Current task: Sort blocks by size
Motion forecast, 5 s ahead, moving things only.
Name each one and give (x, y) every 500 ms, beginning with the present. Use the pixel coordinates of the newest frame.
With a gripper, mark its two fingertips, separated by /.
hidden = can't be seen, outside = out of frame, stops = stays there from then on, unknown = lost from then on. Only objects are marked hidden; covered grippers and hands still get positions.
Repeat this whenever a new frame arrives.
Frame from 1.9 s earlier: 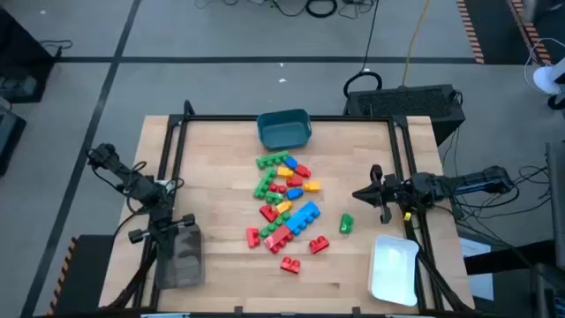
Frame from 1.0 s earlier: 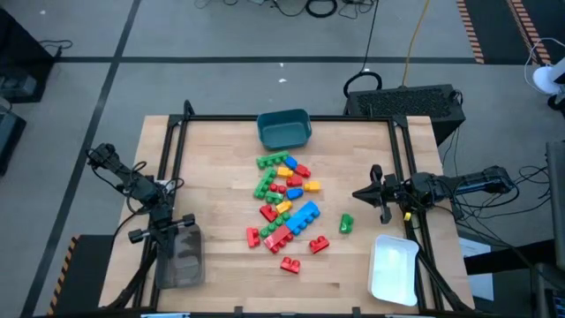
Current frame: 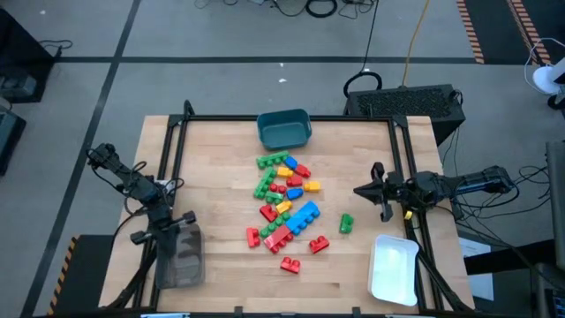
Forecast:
robot's left gripper: (175, 255)/(173, 256) (177, 237)/(176, 239) (179, 223)/(178, 225) (193, 205)/(192, 207) (205, 192)/(205, 194) (225, 189)/(225, 190) (238, 199)/(237, 201) (243, 184)/(243, 186) (258, 171)/(259, 172) (258, 159)/(261, 164) (259, 154)/(263, 161)
robot's right gripper: (354, 188)/(354, 188) (358, 174)/(358, 173) (363, 164)/(363, 163) (354, 162)/(354, 162) (338, 164)/(338, 164) (331, 164)/(331, 164) (327, 170)/(327, 170) (326, 174)/(326, 174) (326, 175)/(327, 175) (330, 178)/(330, 177) (330, 178)/(330, 177)

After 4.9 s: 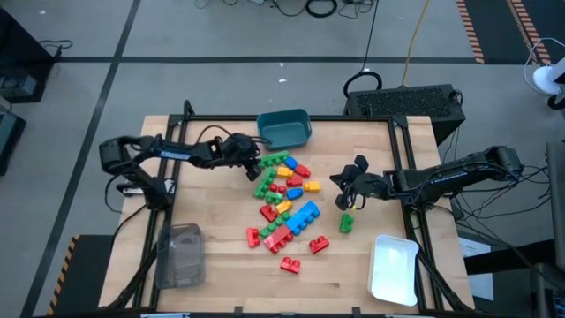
long green block: (272, 160) (274, 158) (274, 156) (276, 146) (280, 138) (284, 135) (287, 133) (285, 138) stops
robot's left gripper: (257, 153)/(262, 160) (266, 156)/(270, 164) (264, 159)/(267, 166) (265, 157)/(267, 165) (269, 128)/(272, 137) (276, 131)/(277, 140) (276, 125)/(279, 137) (285, 136)/(285, 147) (277, 149)/(277, 161) (275, 174)/(274, 188) (269, 174)/(275, 187)

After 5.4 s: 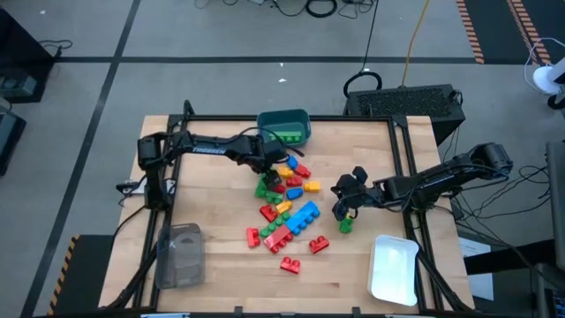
long green block: (265, 183) (265, 183) (265, 182) (265, 182) (260, 184) (259, 184) (260, 172) (267, 154) (276, 135) (282, 123) (282, 125)
robot's left gripper: (265, 164)/(273, 176) (259, 163)/(268, 174) (260, 160)/(269, 171) (266, 163)/(276, 174) (264, 171)/(273, 182) (265, 174)/(270, 181) (267, 168)/(271, 176) (279, 128)/(283, 136) (288, 117)/(291, 124) (290, 118)/(292, 128) (288, 113)/(290, 123)

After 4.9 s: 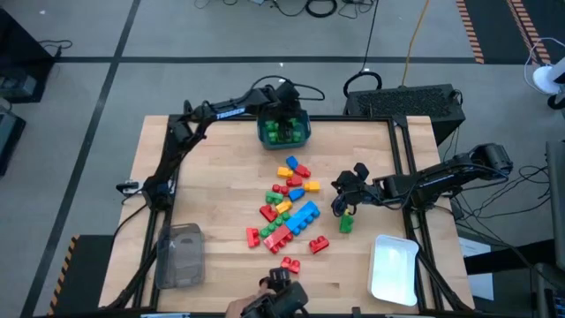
large blue block: (303, 217) (303, 217) (303, 217) (303, 217) (303, 217) (309, 216) (310, 215) (309, 215) (309, 215) (306, 207) (299, 183)
robot's left gripper: (288, 115)/(291, 125) (278, 126)/(281, 137) (276, 161)/(277, 172) (277, 197)/(280, 209) (287, 214)/(292, 225) (294, 218)/(299, 228) (302, 209)/(310, 227) (301, 210)/(310, 229) (298, 213)/(306, 230) (293, 209)/(299, 223) (285, 184)/(290, 198)

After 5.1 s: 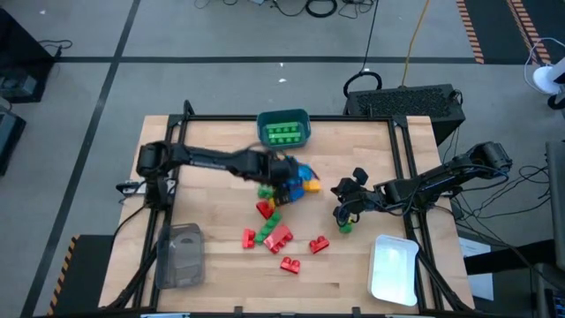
large blue block: (297, 177) (289, 139) (285, 124) stops
robot's left gripper: (283, 172)/(288, 186) (275, 134)/(280, 148) (274, 121)/(278, 134) (274, 125)/(278, 138) (275, 122)/(279, 137) (271, 124)/(275, 140) (265, 148)/(270, 165) (271, 190)/(275, 209) (278, 214)/(286, 233) (277, 224)/(286, 242) (275, 225)/(284, 242)
robot's right gripper: (331, 190)/(331, 190) (332, 188)/(332, 187) (332, 184)/(332, 184) (332, 184)/(332, 184) (332, 184)/(332, 184) (332, 184)/(332, 184) (332, 183)/(332, 183) (333, 177)/(333, 176) stops

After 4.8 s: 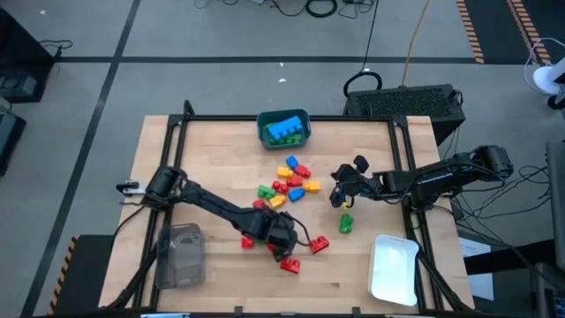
large red block: (278, 238) (275, 236) (270, 222) (273, 176) (274, 145) hidden hidden (275, 121) hidden (275, 121) (275, 121)
robot's left gripper: (276, 225)/(285, 243) (276, 225)/(282, 240) (276, 221)/(279, 228) (280, 177)/(281, 186) (283, 126)/(284, 134) (277, 112)/(278, 120) (277, 110)/(279, 121) (279, 112)/(282, 126) (283, 144)/(284, 159) (292, 182)/(292, 198) (293, 189)/(293, 205)
robot's right gripper: (331, 175)/(332, 175) (331, 175)/(332, 175) (332, 175)/(332, 175) (331, 176)/(331, 176) (329, 180)/(329, 180) (330, 179)/(330, 178) (331, 179)/(331, 179) (330, 186)/(331, 185) (339, 202)/(341, 194) (350, 221)/(346, 211) (351, 222)/(344, 214)

